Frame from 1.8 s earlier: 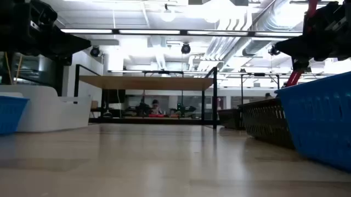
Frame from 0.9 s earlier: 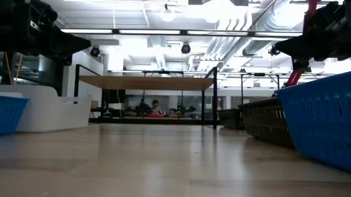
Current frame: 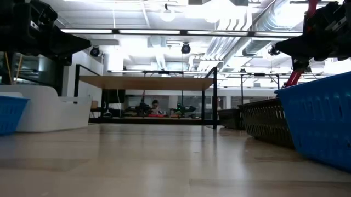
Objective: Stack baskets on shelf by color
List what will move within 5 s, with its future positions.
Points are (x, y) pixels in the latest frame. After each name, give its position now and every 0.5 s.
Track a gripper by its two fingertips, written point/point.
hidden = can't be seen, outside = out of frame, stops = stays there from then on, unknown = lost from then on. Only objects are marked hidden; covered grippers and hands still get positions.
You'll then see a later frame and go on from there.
blue slotted basket: hidden hidden hidden hidden hidden hidden hidden hidden hidden (285, 22) (305, 38)
robot's right gripper: (276, 48)/(276, 48) (276, 47)/(276, 47) (276, 47)/(276, 47) (277, 4)/(276, 4) (276, 31)/(277, 39) (327, 76)/(337, 76) (331, 103)/(342, 100) (328, 117)/(338, 113) (324, 90)/(324, 90) outside outside

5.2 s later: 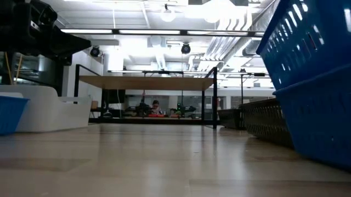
blue slotted basket: (313, 45) (314, 45) (264, 22) (203, 17) (188, 40) (188, 57) (186, 65) stops
robot's right gripper: outside outside outside outside (173, 28)/(173, 28) (173, 49)/(174, 49) (176, 53)/(182, 54) (200, 55)/(207, 54) (193, 60)/(195, 60) (190, 68)/(190, 68) (196, 69)/(196, 69)

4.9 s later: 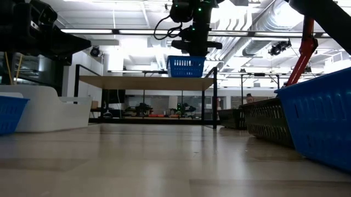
robot's right gripper: (194, 69)/(194, 69) (201, 69)/(201, 69) (196, 61)/(196, 61) (201, 58)/(201, 58) (204, 59)/(204, 59) (206, 59)/(206, 59) (209, 45)/(209, 45) outside outside outside outside

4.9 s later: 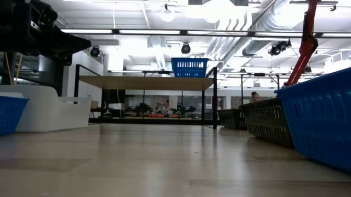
blue slotted basket: (321, 118) (321, 118) (321, 118) (323, 118) (327, 115) hidden (188, 2) (193, 15) (198, 28) (205, 31) (203, 33)
robot's right gripper: outside outside outside outside outside outside outside (203, 34)/(203, 34) (211, 41)/(211, 41) (237, 30)/(237, 30) (212, 29)/(212, 29)

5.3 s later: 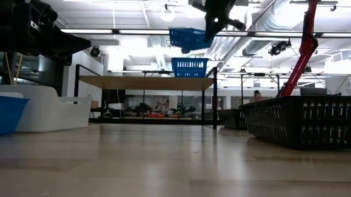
blue slotted basket: (192, 39) (190, 51) (191, 51) (192, 51) (191, 52) stops
robot's right gripper: (205, 42)/(205, 42) (205, 53)/(205, 53) (206, 54)/(206, 54) (206, 54)/(206, 54) (202, 53)/(202, 52) (206, 54)/(200, 51) (201, 37)/(196, 35) (195, 34)/(193, 32) (192, 50)/(189, 47) (195, 56)/(192, 53) (194, 61)/(191, 58)

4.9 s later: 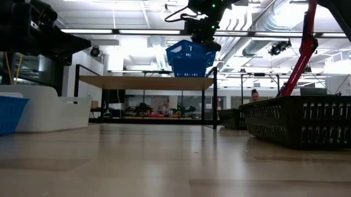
robot's right gripper: (194, 61)/(192, 58) (192, 60)/(189, 57) (192, 46)/(191, 45) (225, 45)/(225, 45) (213, 56)/(213, 56) (210, 59)/(210, 59) (204, 27)/(204, 27) (179, 12)/(183, 14) (168, 38)/(174, 38) (171, 47)/(177, 46) (174, 49)/(177, 49)

